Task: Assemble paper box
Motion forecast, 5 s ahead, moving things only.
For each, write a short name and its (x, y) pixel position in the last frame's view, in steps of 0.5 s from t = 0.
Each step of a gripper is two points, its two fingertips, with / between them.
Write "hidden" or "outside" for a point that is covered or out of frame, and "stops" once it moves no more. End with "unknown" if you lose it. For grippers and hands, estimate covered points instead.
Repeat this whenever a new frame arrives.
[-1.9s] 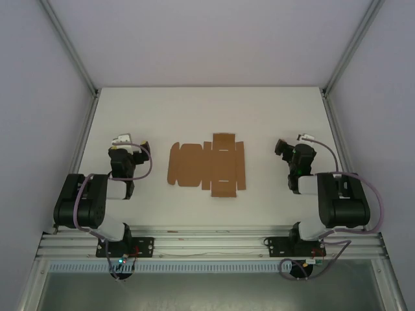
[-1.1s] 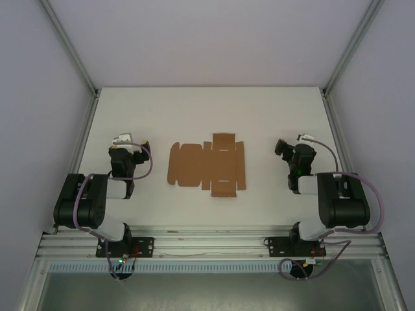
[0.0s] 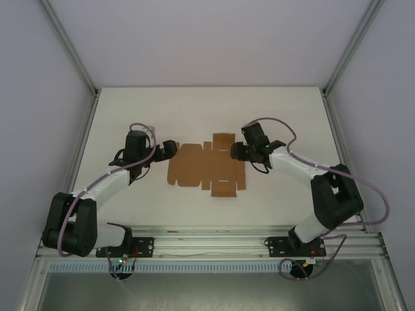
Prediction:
brown cardboard box: (209, 165) (210, 164) (211, 162) (213, 160) (215, 159) (217, 158) (219, 145) (220, 144) (221, 144) (222, 147) (223, 153)
robot's left gripper: (156, 146)/(175, 143) (162, 158)/(180, 154) (173, 161)/(187, 156) (188, 158)/(197, 154) (186, 147)/(193, 146) (192, 147)/(193, 147) (193, 140)/(193, 140) (188, 143)/(188, 143) (186, 140)/(186, 140) (165, 145)/(182, 147) (159, 151)/(178, 150)
robot's right gripper: (231, 152)/(239, 151) (235, 162)/(239, 162) (236, 161)/(240, 161) (236, 161)/(241, 161) (236, 161)/(241, 161) (239, 160)/(250, 158) (250, 156)/(263, 154) (248, 156)/(254, 151) (252, 155)/(252, 155) (249, 157)/(249, 157) (248, 147)/(248, 147)

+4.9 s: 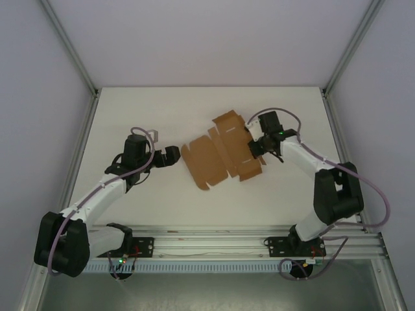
brown cardboard box: (223, 152) (221, 161) (218, 169) (214, 173) (209, 172) (206, 169) (206, 167) (206, 169) (206, 170) (207, 170) (214, 168)
robot's left gripper: (159, 150)/(179, 149) (159, 152)/(178, 150) (174, 136)/(193, 135) (184, 139)/(203, 140) (192, 135)/(211, 137) (185, 141)/(205, 142) (162, 147)/(182, 145) (165, 151)/(184, 149) (183, 156)/(195, 157) (193, 156)/(196, 156) (185, 152)/(200, 155)
robot's right gripper: (250, 145)/(250, 145) (237, 146)/(237, 145) (226, 145)/(226, 144) (225, 145)/(226, 144) (225, 148)/(225, 147) (226, 145)/(226, 144) (228, 146)/(228, 146) (228, 148)/(228, 147) (226, 149)/(227, 148) (226, 149)/(226, 149) (231, 145)/(231, 145)

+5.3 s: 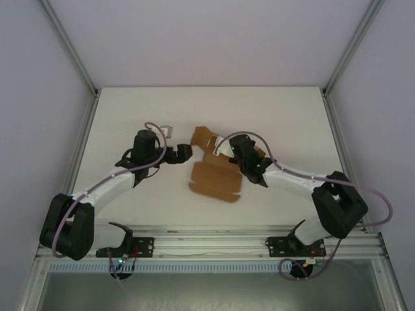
brown cardboard box: (222, 166) (225, 162) (225, 159) (226, 160) (226, 164) (226, 168) (226, 168) (227, 167) (226, 164) (224, 160) (223, 158)
robot's left gripper: (175, 145)/(192, 147) (161, 135)/(180, 131) (188, 138)/(199, 140) (197, 141)/(206, 146) (205, 147)/(212, 152) (210, 148)/(213, 150) (210, 149)/(213, 151) (210, 148)/(216, 153) (196, 139)/(210, 149) (187, 135)/(199, 140) (201, 140)/(207, 144)
robot's right gripper: (233, 140)/(233, 139) (228, 136)/(228, 135) (228, 134)/(228, 134) (227, 135)/(227, 134) (228, 140)/(228, 140) (229, 143)/(230, 141) (239, 147)/(239, 143) (244, 143)/(244, 143) (244, 134)/(244, 134) (241, 136)/(241, 135) (238, 136)/(238, 136)

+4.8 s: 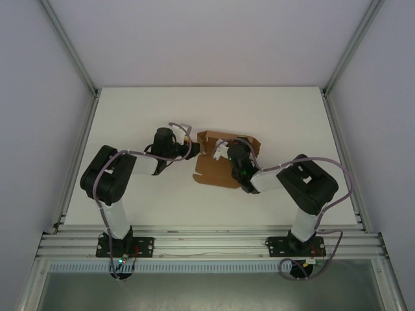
brown cardboard box: (224, 158) (223, 157) (223, 157) (222, 155) (221, 156) (220, 155) (221, 155) (220, 159) (221, 168) (223, 172) (222, 172)
robot's left gripper: (194, 138)/(202, 143) (207, 140)/(212, 143) (204, 145)/(212, 149) (184, 142)/(197, 147) (197, 135)/(204, 139) (206, 138)/(210, 141) (207, 136)/(210, 137) (210, 140)/(210, 141) (214, 149)/(214, 149) (215, 151)/(215, 151) (213, 150)/(216, 152)
robot's right gripper: (239, 136)/(239, 136) (237, 137)/(237, 137) (236, 137)/(236, 137) (237, 135)/(237, 135) (236, 136)/(236, 136) (236, 136)/(236, 136) (237, 137)/(237, 137) (237, 145)/(240, 137) (229, 147)/(247, 132) (222, 145)/(235, 136) (221, 146)/(233, 138)

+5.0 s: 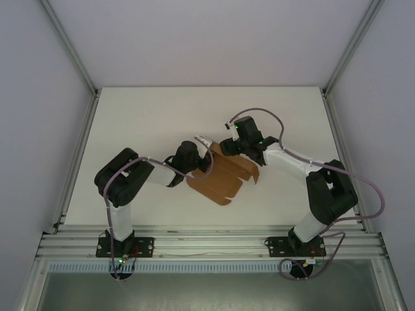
brown cardboard box: (222, 172) (219, 170) (217, 164) (213, 161) (213, 161) (215, 161) (216, 162) (217, 163) (218, 163) (216, 161) (212, 157)
robot's left gripper: (213, 150)/(216, 152) (216, 147)/(216, 147) (202, 142)/(203, 142) (198, 144)/(199, 144) (196, 146)/(197, 146) (198, 142)/(199, 142) (197, 140)/(198, 140) (201, 145)/(202, 145) (204, 146)/(205, 146) (203, 143)/(204, 143) (200, 140)/(200, 140)
robot's right gripper: (221, 146)/(233, 138) (221, 146)/(232, 139) (235, 137)/(258, 131) (235, 144)/(257, 137) (226, 145)/(247, 138) (237, 146)/(259, 141) (245, 156)/(268, 152) (237, 151)/(258, 147) (230, 154)/(249, 147) (239, 161)/(259, 150) (258, 136)/(267, 132)

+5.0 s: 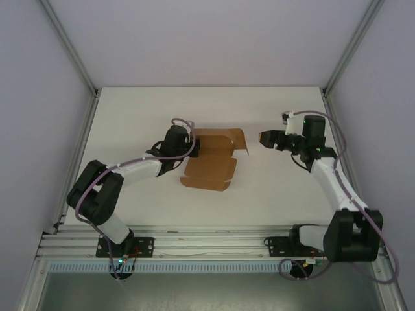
brown cardboard box: (212, 157) (213, 158) (213, 159) (212, 161) (213, 162) (215, 161) (218, 161) (221, 158) (225, 158) (235, 156) (232, 154)
robot's left gripper: (200, 140)/(200, 140) (205, 139)/(206, 139) (203, 140)/(204, 140) (203, 142)/(203, 142) (206, 144)/(206, 144) (208, 144)/(209, 144) (207, 143)/(208, 144) (206, 143)/(207, 143) (210, 143)/(210, 143) stops
robot's right gripper: (258, 136)/(268, 132) (245, 150)/(247, 144) (234, 150)/(239, 144) (231, 150)/(237, 144) (231, 157)/(236, 150) (228, 155)/(234, 145) (229, 146)/(235, 142) (235, 143)/(245, 139) (242, 143)/(243, 142) (248, 136)/(249, 136) (240, 137)/(249, 135)

